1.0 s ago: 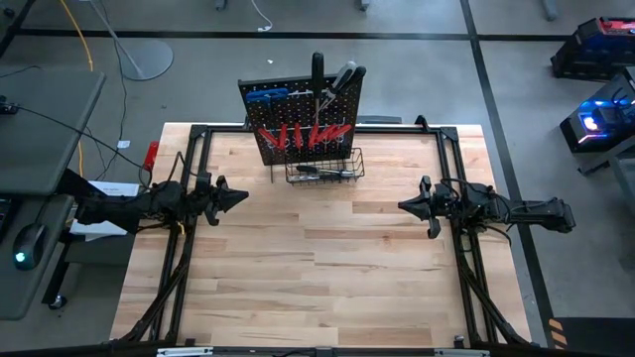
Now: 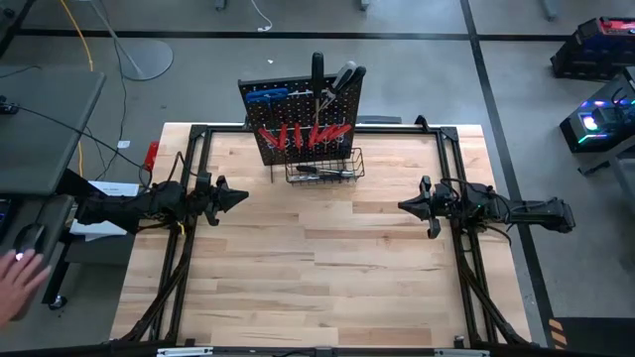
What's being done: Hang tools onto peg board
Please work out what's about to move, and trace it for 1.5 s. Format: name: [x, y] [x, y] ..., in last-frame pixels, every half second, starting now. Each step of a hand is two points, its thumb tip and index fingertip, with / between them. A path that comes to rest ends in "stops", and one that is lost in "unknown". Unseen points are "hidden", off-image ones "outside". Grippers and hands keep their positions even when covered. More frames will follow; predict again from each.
human hand: [0, 264]/[13, 251] [1, 255]/[21, 235] stops

